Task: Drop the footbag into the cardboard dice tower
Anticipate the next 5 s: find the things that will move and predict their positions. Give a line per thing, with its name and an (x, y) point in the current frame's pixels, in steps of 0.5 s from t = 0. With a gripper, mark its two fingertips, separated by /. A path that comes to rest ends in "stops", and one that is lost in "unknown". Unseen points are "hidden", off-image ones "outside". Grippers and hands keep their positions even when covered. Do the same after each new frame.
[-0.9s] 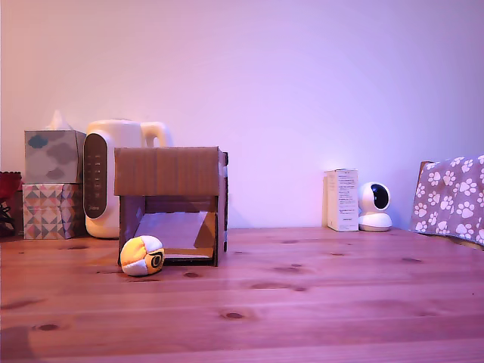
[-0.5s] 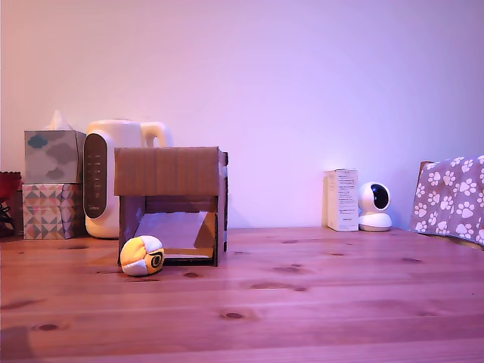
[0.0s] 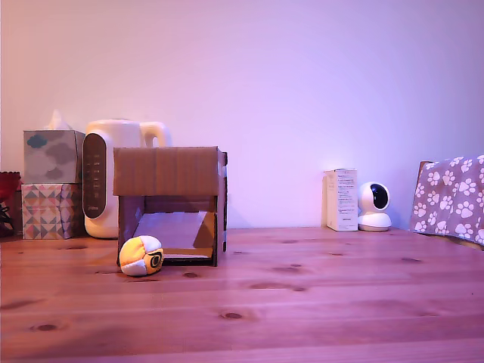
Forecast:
yellow and white footbag: (142, 256) (142, 256) (142, 256) (142, 256) (142, 256) (142, 256) (142, 256) (141, 255) (137, 234) (140, 181) (150, 107)
gripper: outside outside (56, 138)/(57, 137) (104, 192)/(104, 192) (90, 205)/(130, 195) (98, 231)/(142, 223) (122, 243)/(163, 239) (130, 254)/(162, 252) (141, 253)/(146, 252) (132, 175)/(136, 173) (138, 64)/(141, 63)

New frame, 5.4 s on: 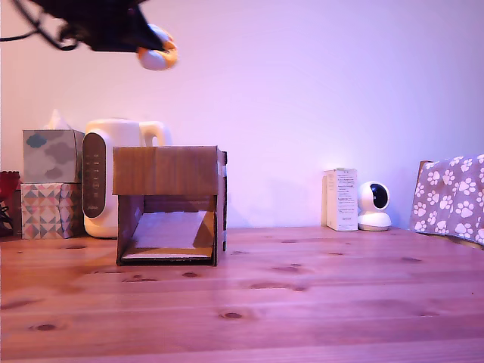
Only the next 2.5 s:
yellow and white footbag: (157, 48) (181, 113) (181, 137) (151, 235) (144, 255) (144, 255)
gripper: (160, 49)/(163, 47) (185, 115)/(188, 114) (177, 127)/(194, 122) (175, 98)/(183, 95) (167, 113)/(168, 113) (130, 110)/(130, 110)

